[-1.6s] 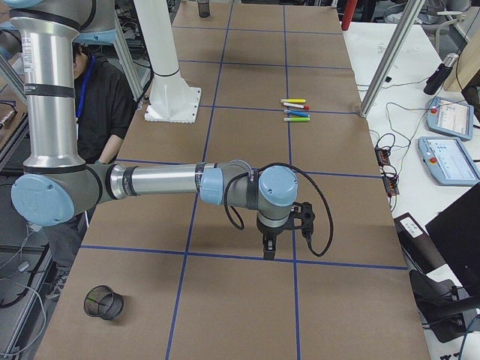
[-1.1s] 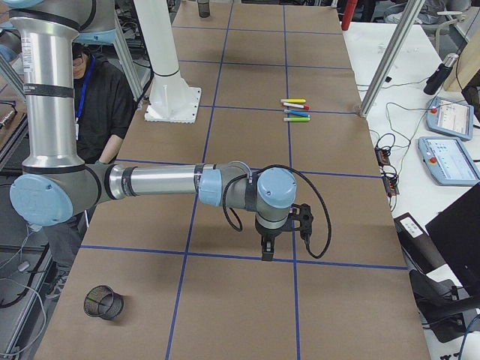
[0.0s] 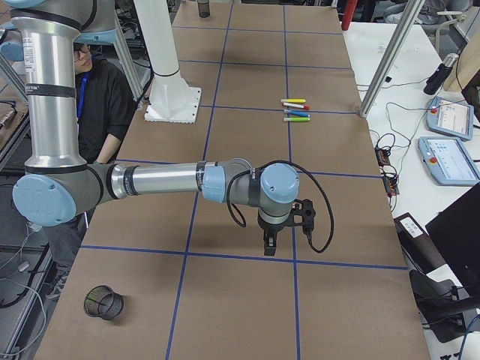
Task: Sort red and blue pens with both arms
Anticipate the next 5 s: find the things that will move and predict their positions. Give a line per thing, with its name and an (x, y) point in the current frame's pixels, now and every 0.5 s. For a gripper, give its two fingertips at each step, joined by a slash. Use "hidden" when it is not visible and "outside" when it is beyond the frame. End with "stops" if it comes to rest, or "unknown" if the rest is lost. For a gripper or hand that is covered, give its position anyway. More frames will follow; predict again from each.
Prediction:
robot's left gripper: outside/(268, 1) outside (284, 7)/(283, 14) (282, 36)/(281, 44) (285, 63)/(285, 71) (290, 80)/(290, 89) (290, 86)/(289, 95) (293, 93)/(291, 101) (294, 96)/(292, 102) (295, 99)/(293, 105) (294, 101)/(293, 106)
robot's right gripper: (269, 222)/(268, 249) (271, 219)/(272, 246) (272, 217)/(273, 244) (272, 214)/(274, 241) (272, 212)/(273, 239) (272, 208)/(274, 234) stops

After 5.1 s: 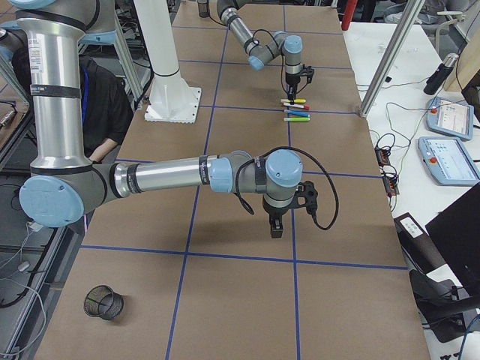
white pen with red cap: (296, 106) (296, 106) (296, 106) (297, 106) (298, 105) (299, 102) (299, 88) (299, 74) (294, 58) (282, 41) (270, 27)
robot's left gripper: (294, 101)/(292, 106) (292, 104)/(290, 108) (291, 105)/(289, 109) (290, 106)/(289, 109) (290, 106)/(290, 108) (293, 103)/(292, 105) (295, 95)/(294, 97) (293, 78)/(293, 80) (288, 58)/(288, 59) (272, 39)/(272, 40) (259, 21)/(259, 22)
robot's right gripper: (271, 206)/(274, 232) (271, 206)/(274, 232) (271, 206)/(273, 232) (271, 206)/(273, 232) (271, 206)/(273, 232) (271, 206)/(273, 232) (271, 204)/(273, 230) (271, 201)/(273, 227) (271, 198)/(273, 225) stops

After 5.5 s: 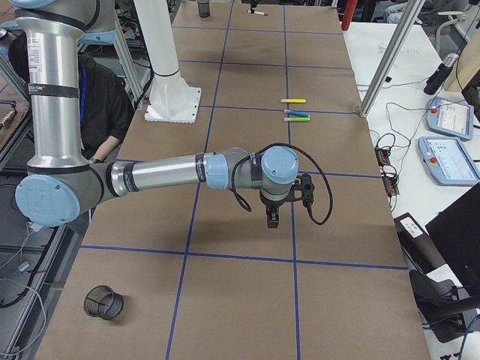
robot's left gripper: (250, 13)/(250, 14) (242, 4)/(243, 5) outside outside outside outside outside stops

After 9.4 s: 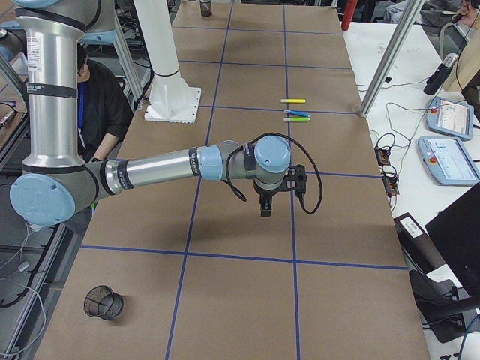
robot's left gripper: outside outside outside outside outside/(278, 1) (285, 3)/(283, 7) (293, 11)/(291, 14) (297, 16)/(293, 22) (297, 18)/(293, 25) stops
robot's right gripper: (264, 185)/(264, 211) (266, 184)/(265, 209) (277, 167)/(275, 190) (284, 142)/(284, 162) (285, 122)/(287, 138) (283, 111)/(285, 126) (286, 104)/(287, 118) (288, 97)/(289, 111) (299, 95)/(299, 107) (300, 97)/(298, 108) (296, 103)/(295, 113)

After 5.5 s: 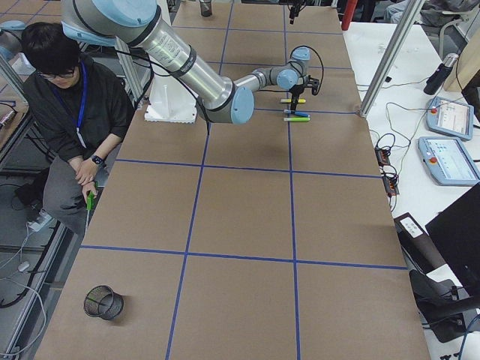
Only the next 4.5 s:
blue pen: (296, 113) (296, 113) (296, 113) (296, 113) (296, 113) (296, 112) (298, 107) (299, 101) (300, 106) (303, 121)
robot's right gripper: (294, 106)/(293, 114) (293, 108)/(291, 115) (292, 110)/(290, 115) (291, 111)/(290, 116) (290, 112)/(289, 115) (289, 112)/(289, 114) (289, 103)/(288, 106) (289, 95)/(289, 97) (294, 110)/(293, 113) (291, 134)/(291, 137)

